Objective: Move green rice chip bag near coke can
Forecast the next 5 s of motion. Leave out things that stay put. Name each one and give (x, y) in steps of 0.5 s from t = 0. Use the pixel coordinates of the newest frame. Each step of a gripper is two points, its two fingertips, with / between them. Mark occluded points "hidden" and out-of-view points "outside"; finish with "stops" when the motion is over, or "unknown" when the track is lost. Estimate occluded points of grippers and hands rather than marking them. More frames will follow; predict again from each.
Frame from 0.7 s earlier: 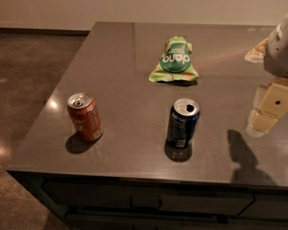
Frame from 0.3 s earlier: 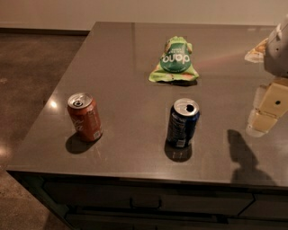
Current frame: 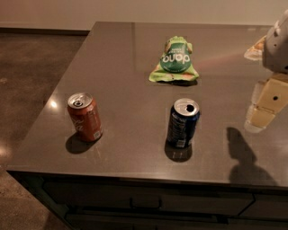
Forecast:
robot gripper: (252, 129)/(246, 56) (238, 108)/(239, 43) (224, 88)/(232, 34) (209, 74)/(227, 29) (194, 68)/(221, 28) (184, 64)/(213, 30) (180, 61)/(206, 33) (176, 60)/(200, 37) (173, 64)/(193, 44) (173, 67)/(184, 55) (173, 68)/(177, 62)

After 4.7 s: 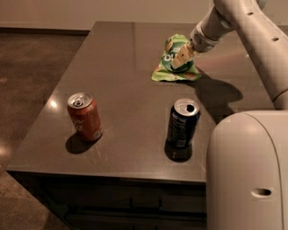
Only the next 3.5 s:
green rice chip bag: (176, 60) (172, 64) (167, 68) (159, 77) (144, 91) (126, 99) (114, 102) (113, 103)
robot gripper: (174, 68)/(179, 62) (173, 67)/(177, 63) (172, 67)/(174, 64) (166, 71)/(167, 68) (152, 81)/(153, 78) (133, 86)/(133, 83) (120, 89)/(119, 86) (116, 93)/(120, 84)

